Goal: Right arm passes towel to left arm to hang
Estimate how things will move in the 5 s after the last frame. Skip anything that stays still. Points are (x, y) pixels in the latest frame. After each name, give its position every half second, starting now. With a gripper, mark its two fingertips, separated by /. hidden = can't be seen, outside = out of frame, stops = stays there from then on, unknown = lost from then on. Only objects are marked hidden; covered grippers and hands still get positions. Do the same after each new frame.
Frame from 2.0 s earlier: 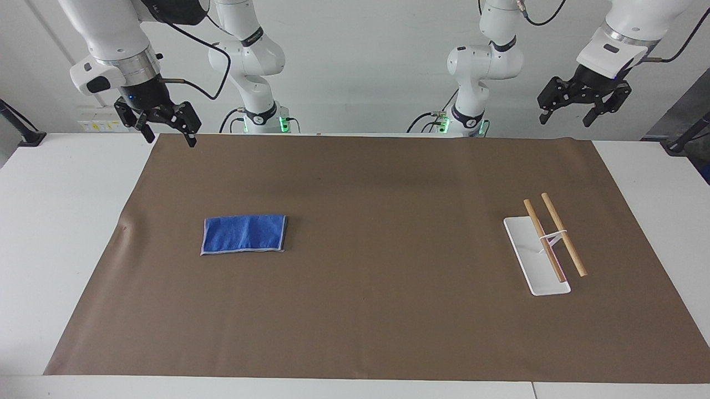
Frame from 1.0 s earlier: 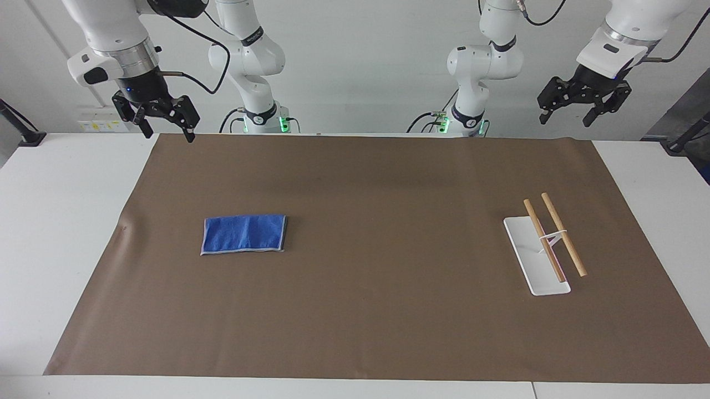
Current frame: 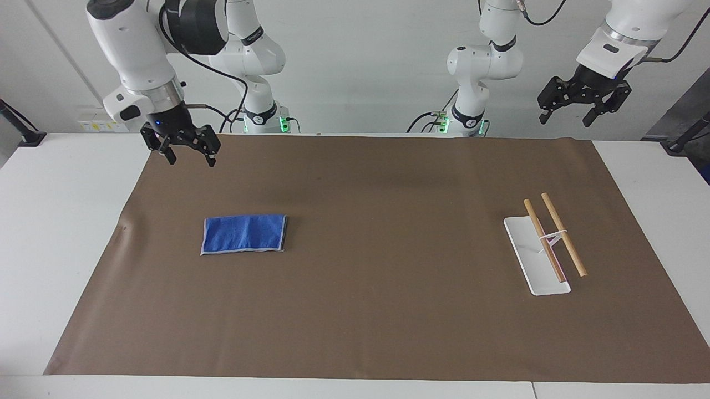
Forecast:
blue towel: (244, 234) (244, 234) (244, 234) (244, 234) (248, 234) (257, 236) (277, 235) (311, 221) (347, 198) (369, 187) (383, 183)
robot's left gripper: (545, 121)/(585, 123) (545, 121)/(585, 123) (545, 121)/(585, 123) (545, 121)/(585, 123) (545, 121)/(585, 123) (545, 121)/(585, 123) (545, 121)/(585, 123) (544, 121)/(585, 123) (525, 130)/(566, 132) (463, 155)/(492, 152) (428, 162)/(437, 153)
robot's right gripper: (172, 159)/(208, 161) (214, 207)/(247, 207) (222, 230)/(251, 230) (222, 232)/(251, 232) (225, 232)/(253, 231) (240, 234)/(247, 234) (264, 231)/(266, 230) (296, 212)/(298, 211) (332, 189)/(334, 187) (354, 177)/(355, 176) (373, 174)/(374, 173)

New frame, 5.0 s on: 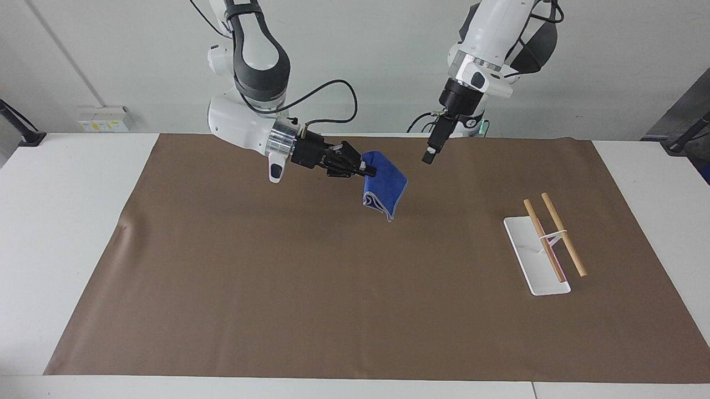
blue towel: (384, 183) (386, 182) (386, 182) (386, 182) (387, 185) (417, 202) (479, 227) (530, 238) (568, 240) (564, 241) (551, 244)
robot's left gripper: (427, 162)/(435, 152) (413, 171)/(408, 158) (410, 183)/(401, 172) (404, 184)/(404, 183) (407, 186)/(407, 186) (429, 195)/(428, 195) (503, 219)/(502, 219) (567, 233)/(566, 233) (616, 229)/(615, 228) (609, 226)/(608, 226) (634, 224)/(601, 217)
robot's right gripper: (373, 174)/(374, 173) (375, 172)/(376, 171) (375, 172)/(376, 171) (375, 172)/(376, 171) (375, 172)/(376, 171) (351, 187)/(364, 174) (285, 215)/(314, 203) (232, 215)/(267, 212) (193, 178)/(231, 180) (157, 142)/(195, 148) (164, 144)/(201, 149)

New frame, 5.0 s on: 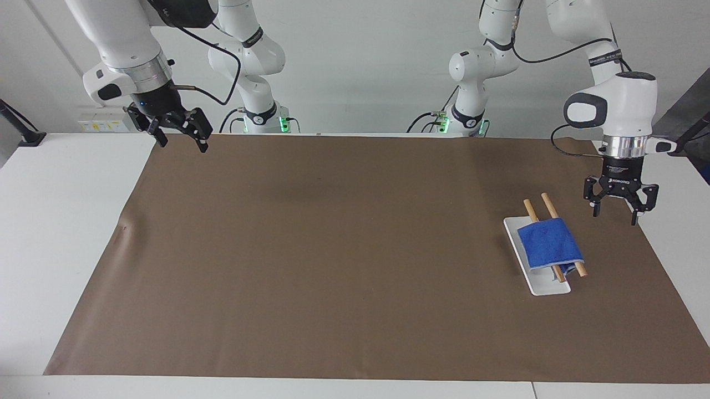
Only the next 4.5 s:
robot's left gripper: (636, 224)/(601, 216) (611, 224)/(579, 208) (531, 219)/(527, 200) (510, 195)/(529, 185) (531, 169)/(568, 168) (545, 157)/(589, 159) (541, 150)/(585, 154) (546, 147)/(588, 149) (549, 146)/(590, 149) (548, 140)/(589, 143)

